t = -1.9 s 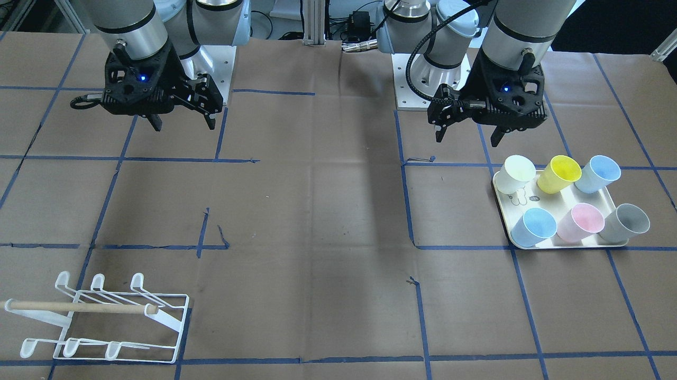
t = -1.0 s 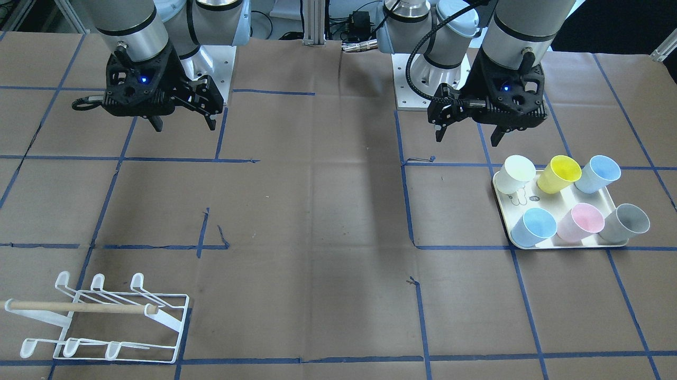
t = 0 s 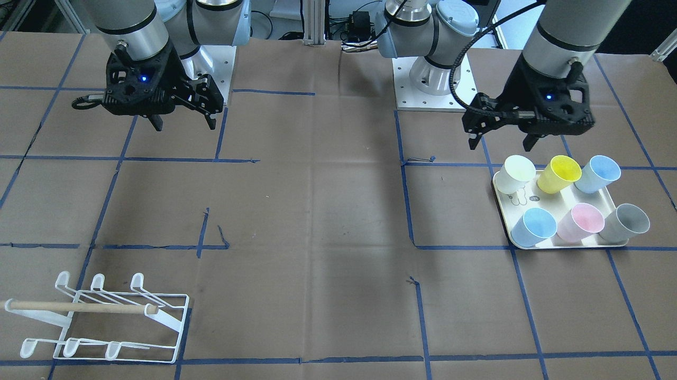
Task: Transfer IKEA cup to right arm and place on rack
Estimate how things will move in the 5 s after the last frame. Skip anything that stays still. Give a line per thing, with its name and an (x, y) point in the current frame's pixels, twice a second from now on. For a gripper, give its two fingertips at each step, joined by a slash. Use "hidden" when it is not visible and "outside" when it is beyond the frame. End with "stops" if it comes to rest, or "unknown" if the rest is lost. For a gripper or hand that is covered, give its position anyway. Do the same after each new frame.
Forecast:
light blue cup: (533, 227) (533, 227) (533, 227) (533, 227) (533, 227) (533, 227) (533, 227) (533, 220) (532, 211) (532, 202) (484, 213)
robot's left gripper: (543, 149)/(494, 148) (590, 151)/(544, 151) (583, 178)/(540, 178) (564, 214)/(525, 214) (544, 224)/(508, 224) (539, 224)/(505, 223) (530, 225)/(516, 225) (533, 219)/(532, 219) (551, 197)/(550, 197) (524, 188)/(523, 188) (475, 211)/(474, 211)
robot's right gripper: (212, 126)/(164, 127) (212, 133)/(163, 134) (226, 165)/(176, 173) (249, 165)/(200, 182) (246, 161)/(207, 176) (250, 141)/(230, 160) (253, 119)/(251, 142) (245, 103)/(253, 129) (243, 102)/(252, 129) (247, 111)/(255, 133) (246, 116)/(254, 136)

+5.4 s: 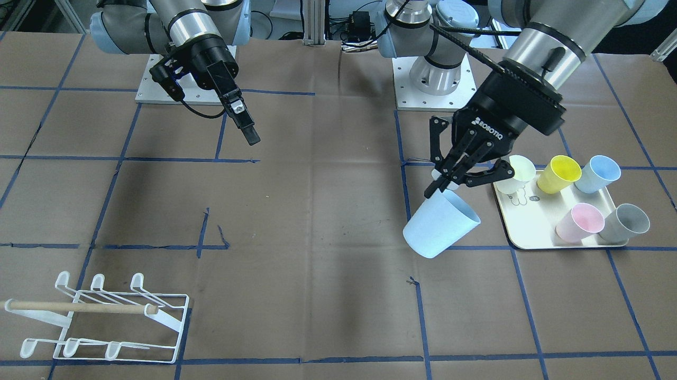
light blue cup: (440, 224) (372, 192) (345, 177) (327, 165) (319, 161) stops
robot's left gripper: (429, 200)/(428, 199) (368, 169)/(367, 168) (340, 154)/(339, 153) (327, 143)/(327, 143) (320, 138)/(319, 137) stops
robot's right gripper: (248, 127)/(255, 142) (250, 134)/(257, 145) (252, 141)/(260, 147) (263, 140)/(271, 144) (272, 141)/(278, 143) (283, 144)/(287, 145) (303, 154)/(305, 154) (310, 170)/(311, 167) (311, 173)/(312, 169) stops

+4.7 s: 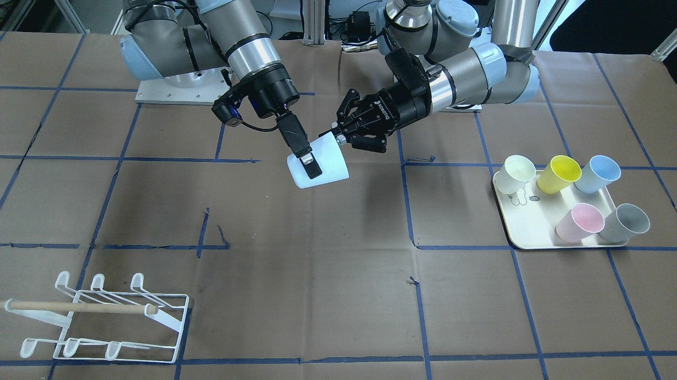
light blue cup: (318, 163) (318, 162) (317, 162) (287, 179) (223, 218) (158, 263) (110, 301) (72, 334) (76, 343) (81, 349) (88, 349)
robot's left gripper: (321, 142)/(320, 141) (322, 145)/(319, 139) (335, 156)/(319, 125) (383, 172)/(354, 130) (442, 223)/(400, 189) (486, 244)/(437, 232) (487, 176)/(438, 175) (490, 142)/(441, 143) (516, 127)/(473, 129) (553, 122)/(512, 123) (550, 137)/(512, 137)
robot's right gripper: (316, 175)/(315, 172) (316, 174)/(316, 171) (316, 173)/(316, 171) (300, 186)/(302, 183) (219, 227)/(219, 226) (149, 280)/(132, 277) (88, 319)/(54, 314) (88, 349)/(45, 345) (97, 359)/(55, 355) (92, 364)/(52, 359) (100, 363)/(61, 358)

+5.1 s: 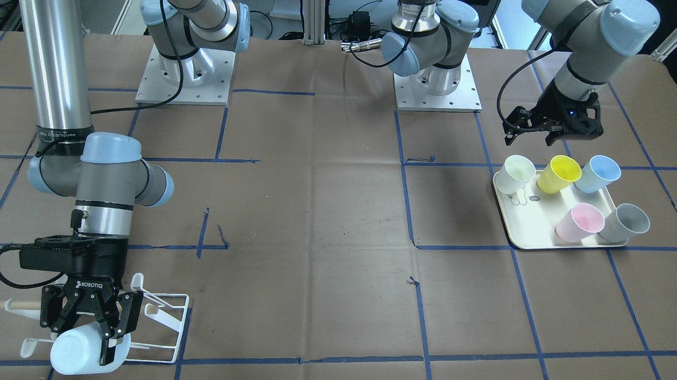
light blue cup: (90, 349) (107, 348) (124, 347) stops
white cup: (515, 174) (515, 174) (515, 174) (516, 177) (538, 185) (562, 194) (530, 197) (458, 197) (387, 197) (344, 190) (338, 177)
robot's left gripper: (545, 143)/(508, 142) (522, 158)/(488, 158) (521, 165)/(488, 164) (518, 170)/(499, 170) (528, 172)/(527, 172) (565, 169)/(564, 168) (515, 201)/(514, 201) (422, 209)/(421, 208) (370, 189)/(369, 187) (347, 163)/(347, 162) (341, 154)/(340, 153)
robot's right gripper: (104, 362)/(64, 358) (116, 357)/(78, 353) (125, 352)/(73, 347) (116, 354)/(61, 349) (98, 319)/(32, 317) (136, 221)/(73, 228) (204, 161)/(160, 181) (219, 129)/(197, 156) (216, 120)/(210, 148) (230, 121)/(229, 147) (241, 140)/(247, 156)

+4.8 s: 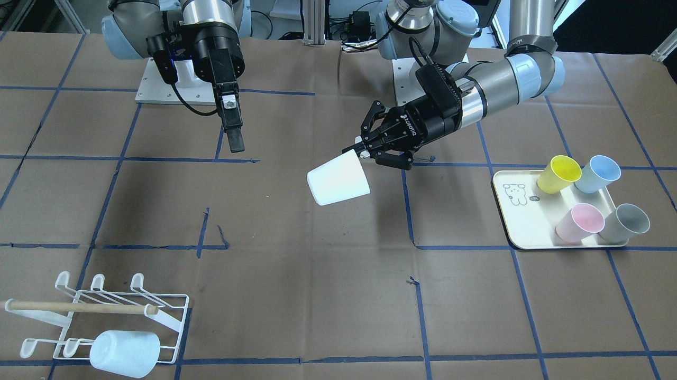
white cup: (338, 178) (335, 175) (333, 173) (333, 173) (333, 173) (333, 173) (333, 173) (333, 173) (334, 172) (334, 171) (322, 181)
robot's left gripper: (343, 156)/(342, 155) (339, 152)/(338, 151) (338, 152)/(338, 151) (338, 152)/(338, 151) (338, 152)/(338, 151) (338, 152)/(338, 151) (338, 152)/(338, 151) (338, 152)/(338, 151) (338, 152)/(338, 150) (346, 161)/(335, 139) (377, 173)/(352, 130)
robot's right gripper: (235, 131)/(239, 152) (263, 154)/(265, 159) (281, 159)/(281, 157) (294, 159)/(295, 153) (311, 160)/(312, 152) (320, 172)/(320, 162) (324, 183)/(323, 171) (325, 185)/(324, 173) stops

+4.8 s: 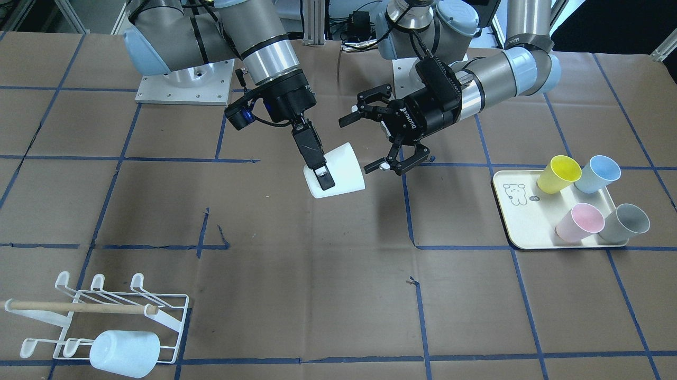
white cup: (334, 171) (298, 202) (261, 233) (182, 263) (87, 294) (30, 317) (18, 331) (6, 346) (3, 350) (11, 348) (18, 347)
robot's left gripper: (362, 169)/(341, 127) (430, 187)/(396, 145) (511, 233)/(466, 205) (522, 234)/(476, 229) (505, 174)/(457, 177) (492, 149)/(443, 151) (493, 148)/(444, 149) stops
robot's right gripper: (328, 185)/(327, 176) (325, 196)/(323, 186) (263, 248)/(261, 237) (173, 279)/(164, 270) (80, 308)/(59, 299) (6, 332)/outside outside outside outside (7, 364)/outside (23, 361)/outside

